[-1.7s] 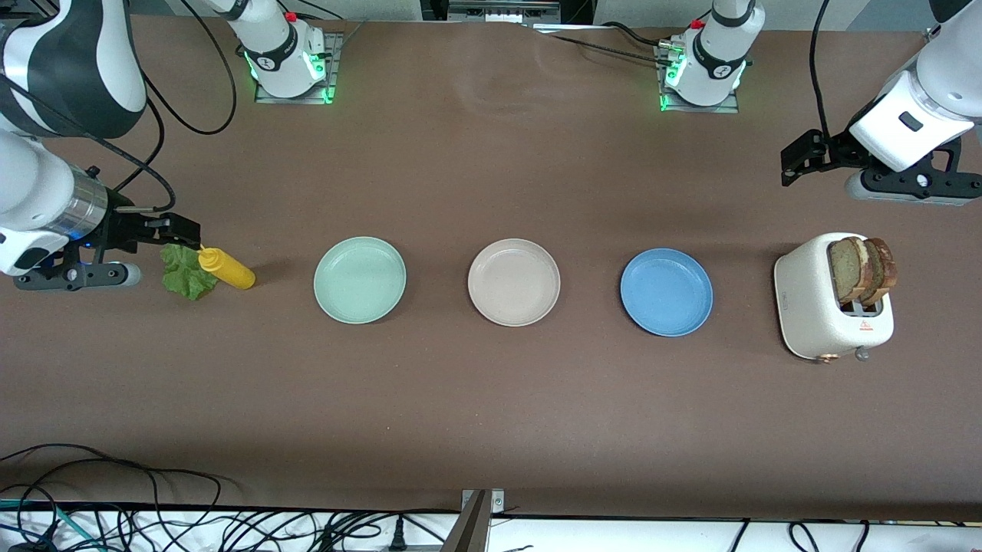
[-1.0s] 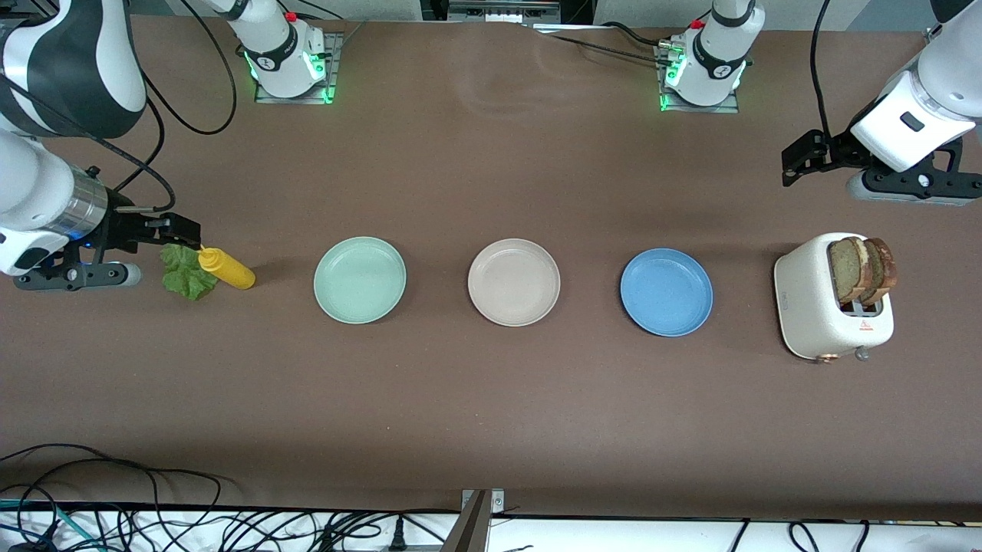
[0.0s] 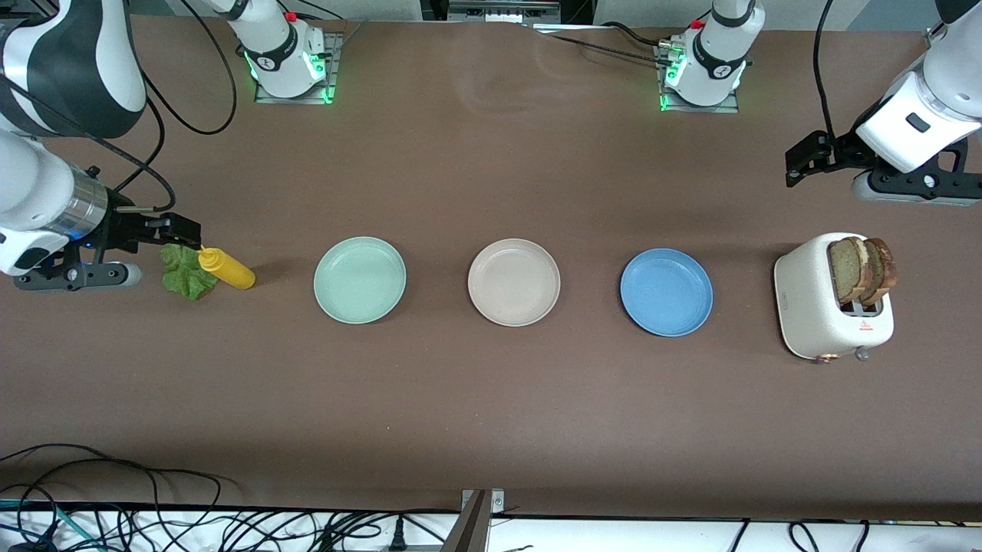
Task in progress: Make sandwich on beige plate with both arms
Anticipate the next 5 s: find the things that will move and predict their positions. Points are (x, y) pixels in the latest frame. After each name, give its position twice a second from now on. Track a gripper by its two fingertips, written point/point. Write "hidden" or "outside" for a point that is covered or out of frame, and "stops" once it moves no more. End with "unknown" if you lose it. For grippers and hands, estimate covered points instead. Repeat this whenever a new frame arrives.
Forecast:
robot's left gripper: (790, 181)/(852, 185) (790, 181)/(853, 185) (793, 181)/(856, 185) (793, 181)/(856, 185) (793, 181)/(856, 185) (794, 180)/(857, 184) (794, 180)/(857, 184) (794, 180)/(857, 184) (820, 198)/(880, 197) (842, 233)/(895, 226) (825, 262)/(876, 261)

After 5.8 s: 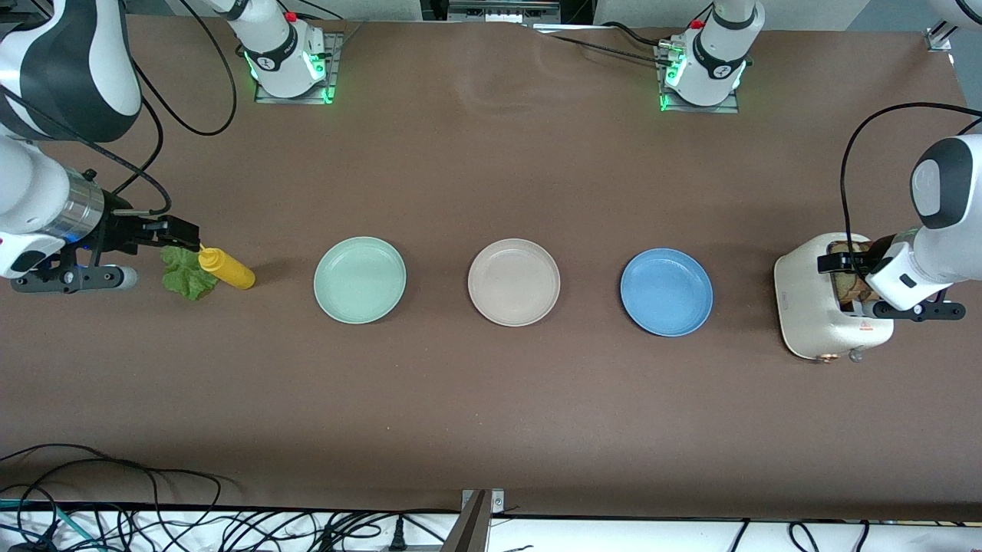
light brown bread slice: (849, 271) (849, 271) (849, 271) (850, 269) (857, 251) (763, 237) (654, 225) (577, 245) (537, 258) (520, 265) (515, 272)
robot's left gripper: (822, 267)/(872, 268) (816, 265)/(862, 265) (828, 265)/(844, 265) (843, 261)/(850, 261) (868, 235)/(874, 235) (804, 227)/(810, 228) (668, 211)/(672, 212) (592, 238)/(595, 238) (551, 258)/(553, 259) (535, 260)/(537, 261) (529, 265)/(532, 268)

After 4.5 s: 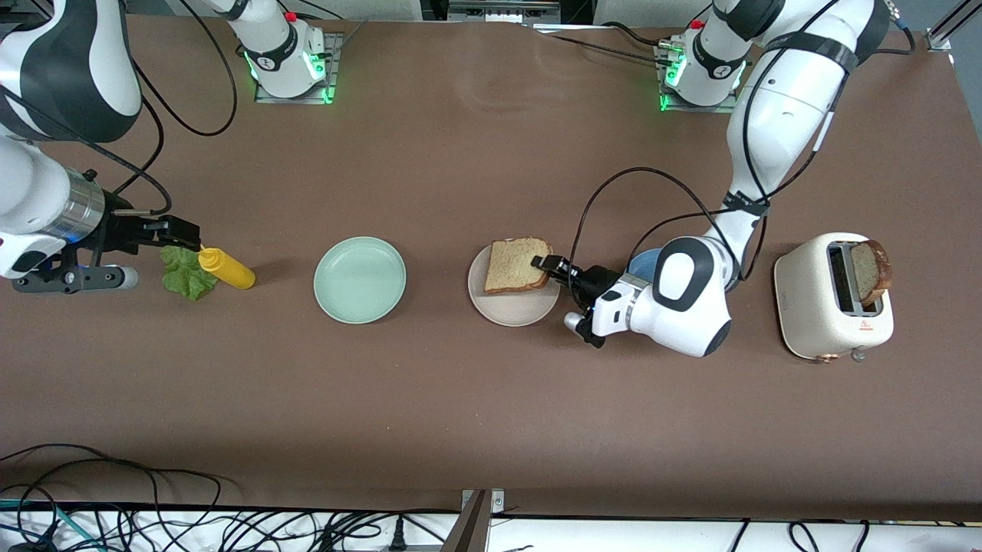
robot's left gripper: (534, 260)/(536, 261) (528, 265)/(532, 268) (530, 263)/(547, 282) (559, 258)/(585, 280) (638, 266)/(678, 288) (716, 239)/(773, 259) (742, 198)/(803, 213) (801, 205)/(863, 212) (798, 193)/(858, 199) stops
robot's right gripper: (138, 249)/(195, 246) (138, 249)/(195, 246) (138, 249)/(195, 246) (138, 249)/(196, 246) (126, 250)/(183, 249) (100, 262)/(152, 262) (115, 281)/(163, 280) (142, 279)/(186, 278) (152, 276)/(194, 272) (159, 275)/(197, 272) (174, 275)/(184, 274)

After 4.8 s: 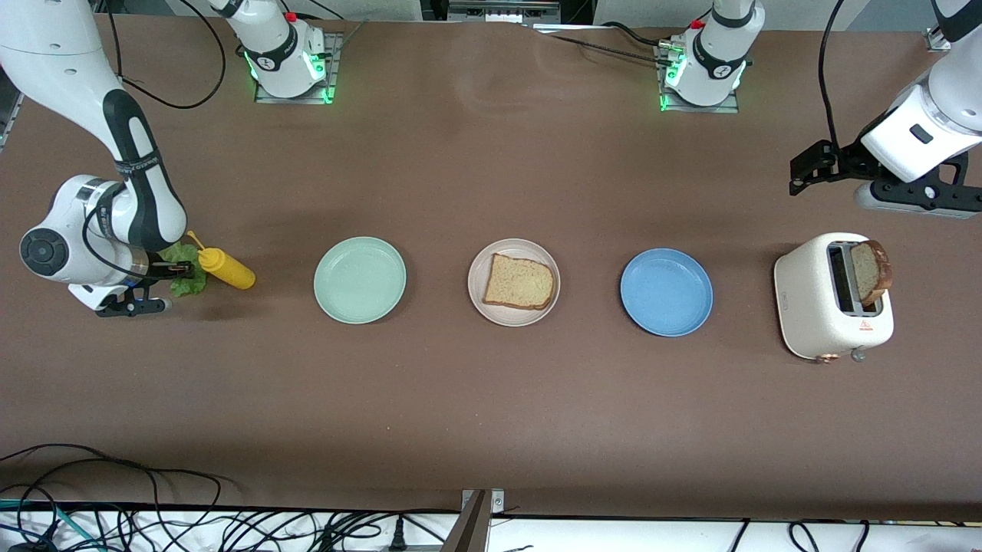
green lettuce leaf: (183, 268) (176, 271) (135, 266) (185, 258) (355, 261) (482, 281) (517, 291) (515, 284) (522, 279) stops
robot's right gripper: (170, 275)/(188, 274) (168, 284)/(173, 283) (112, 287)/(116, 286) (173, 275)/(176, 274) (360, 272)/(363, 272) (504, 300)/(507, 301) (507, 307)/(510, 307) (505, 293)/(508, 294) (512, 282)/(521, 285) (498, 277)/(531, 290) (414, 257)/(459, 270)

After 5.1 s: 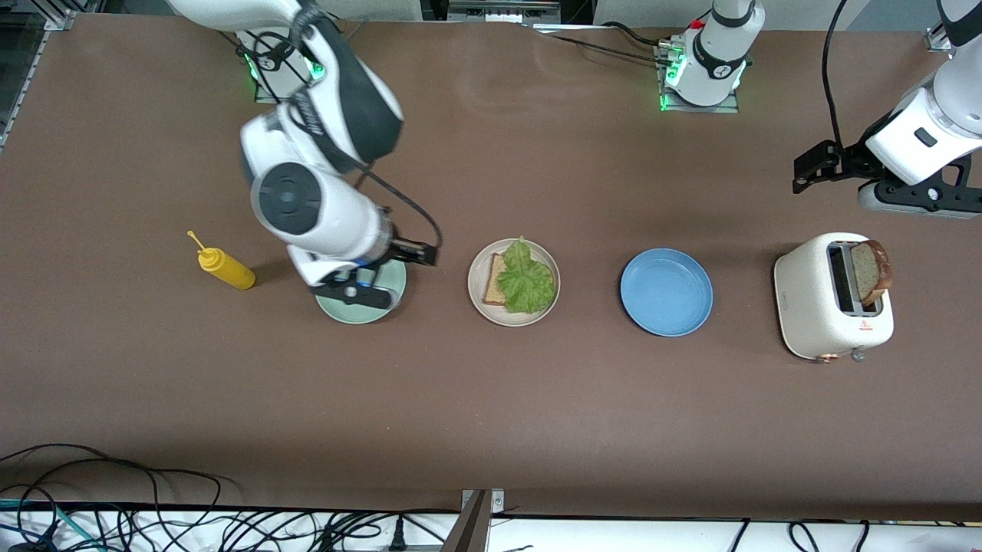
yellow mustard bottle: (226, 267) (226, 267) (226, 267) (226, 267) (226, 267) (226, 267) (227, 267) (227, 267) (232, 270) (256, 296) (335, 308)
robot's left gripper: (796, 187)/(857, 194) (794, 187)/(854, 194) (821, 202)/(879, 204) (867, 240)/(923, 239) stops
robot's right gripper: (372, 250)/(420, 259) (205, 261)/(254, 246) (164, 293)/(189, 258) (161, 311)/(173, 268) (190, 313)/(197, 272) (209, 307)/(213, 267) (231, 300)/(233, 262) (237, 293)/(237, 255) (254, 284)/(254, 266) (273, 308)/(271, 291) (333, 317)/(334, 300)

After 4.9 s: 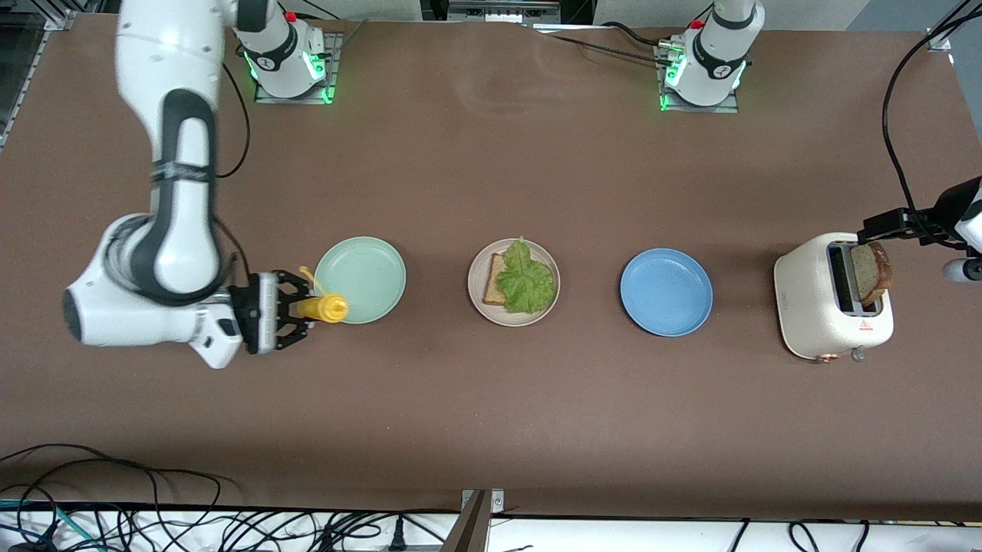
dark-crusted bread slice: (872, 273) (872, 273) (872, 273) (872, 273) (869, 273) (875, 270) (868, 242) (737, 228) (658, 237) (587, 247) (516, 258)
yellow mustard bottle: (321, 308) (431, 307) (442, 305) (458, 296) (459, 296) (416, 307) (323, 293) (234, 265) (226, 257) (229, 250) (231, 244)
robot's left gripper: (861, 238)/(918, 238) (882, 244)/(936, 240) (872, 266)/(923, 265) (850, 265)/(894, 264) (862, 266)/(870, 265) (874, 258)/(879, 258) (879, 221)/(885, 221) (757, 211)/(762, 213) (634, 229)/(636, 231) (533, 229)/(536, 231) (523, 248)/(525, 250)
robot's right gripper: (323, 316)/(324, 299) (396, 321)/(398, 305) (419, 320)/(419, 306) (430, 312)/(428, 299) (433, 310)/(431, 297) (390, 318)/(393, 304) (301, 295)/(307, 279) (238, 263)/(239, 247) (227, 241)/(224, 226) (247, 244)/(244, 230) (255, 253)/(252, 239)

